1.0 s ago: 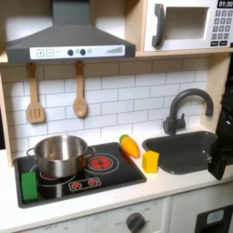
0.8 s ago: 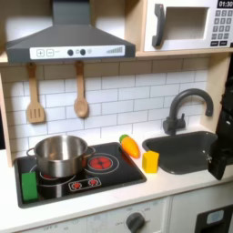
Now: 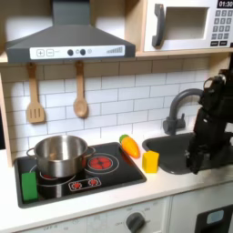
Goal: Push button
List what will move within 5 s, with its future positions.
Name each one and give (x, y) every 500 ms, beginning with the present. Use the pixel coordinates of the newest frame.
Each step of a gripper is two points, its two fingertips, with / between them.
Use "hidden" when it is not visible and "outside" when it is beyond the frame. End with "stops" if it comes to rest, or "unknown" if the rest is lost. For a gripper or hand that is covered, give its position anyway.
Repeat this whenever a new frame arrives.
gripper: (193, 171)/(211, 165) (172, 161)/(180, 158) (147, 143)/(147, 143) (132, 124)/(132, 124) (117, 107)/(117, 107) (104, 91)/(104, 91) (96, 79)/(96, 79) (92, 67)/(92, 67) (87, 59)/(87, 59) (82, 57)/(82, 57) (78, 55)/(78, 55)

